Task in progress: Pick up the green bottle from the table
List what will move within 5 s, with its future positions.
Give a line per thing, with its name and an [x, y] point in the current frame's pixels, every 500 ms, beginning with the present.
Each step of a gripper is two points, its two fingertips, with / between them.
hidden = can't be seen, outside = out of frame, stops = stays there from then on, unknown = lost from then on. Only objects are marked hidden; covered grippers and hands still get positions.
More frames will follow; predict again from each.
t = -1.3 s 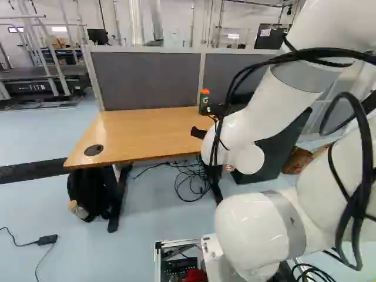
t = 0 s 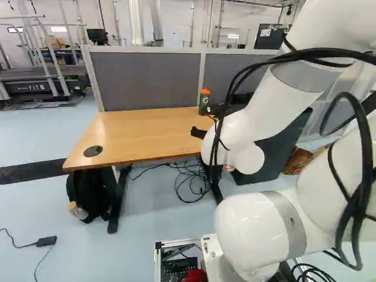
robot's right gripper: [192, 126]/[218, 125] [192, 126]/[218, 125] [192, 124]/[217, 123] [190, 119]/[214, 119] [188, 112]/[211, 112] [188, 112]/[209, 112] [189, 111]/[209, 112] [189, 109]/[209, 110] [191, 106]/[209, 107] [196, 105]/[204, 106] [197, 106]/[206, 106]

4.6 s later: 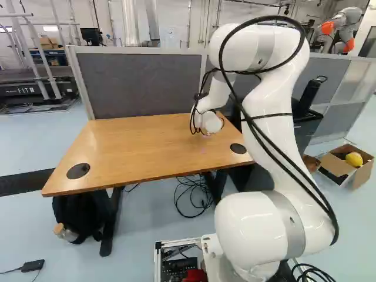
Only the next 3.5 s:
green bottle with orange cap: hidden hidden hidden hidden [209, 102] [209, 105] [209, 113] [210, 121]
robot's right gripper: [196, 106]/[204, 106] [198, 105]/[206, 106] [200, 103]/[209, 104] [200, 100]/[210, 101] [201, 98]/[211, 99] [200, 102]/[211, 102] [200, 110]/[210, 110] [199, 120]/[210, 120]

